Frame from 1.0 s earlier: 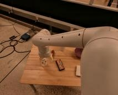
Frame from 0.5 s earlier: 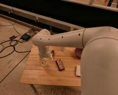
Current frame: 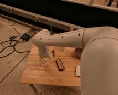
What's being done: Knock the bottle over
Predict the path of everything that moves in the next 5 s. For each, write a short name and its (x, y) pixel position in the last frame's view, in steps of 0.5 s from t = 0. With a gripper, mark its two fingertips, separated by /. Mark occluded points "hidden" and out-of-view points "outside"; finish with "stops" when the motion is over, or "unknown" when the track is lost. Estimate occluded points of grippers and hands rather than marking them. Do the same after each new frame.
clear plastic bottle: (43, 60) (43, 60) (43, 60) (43, 60) (43, 60) (43, 60) (44, 58) (46, 58) stops
robot's right gripper: (41, 63)/(53, 62) (41, 63)/(53, 62) (41, 63)/(53, 62) (41, 63)/(53, 62) (38, 67)/(49, 64) (37, 63)/(48, 60) (40, 55)/(50, 53) (47, 53)/(56, 49) (51, 53)/(61, 50) (51, 54)/(61, 51) (50, 53)/(60, 50)

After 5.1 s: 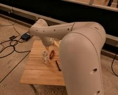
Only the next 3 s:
clear plastic bottle: (46, 57) (46, 57) (46, 56) (46, 57) (46, 56) (50, 55) (58, 50)
robot's right gripper: (49, 52)/(59, 49) (45, 50)/(55, 46) (41, 48)/(51, 44) (38, 52)/(49, 48) (42, 54)/(51, 51) (49, 54)/(59, 51) (55, 53)/(65, 51)

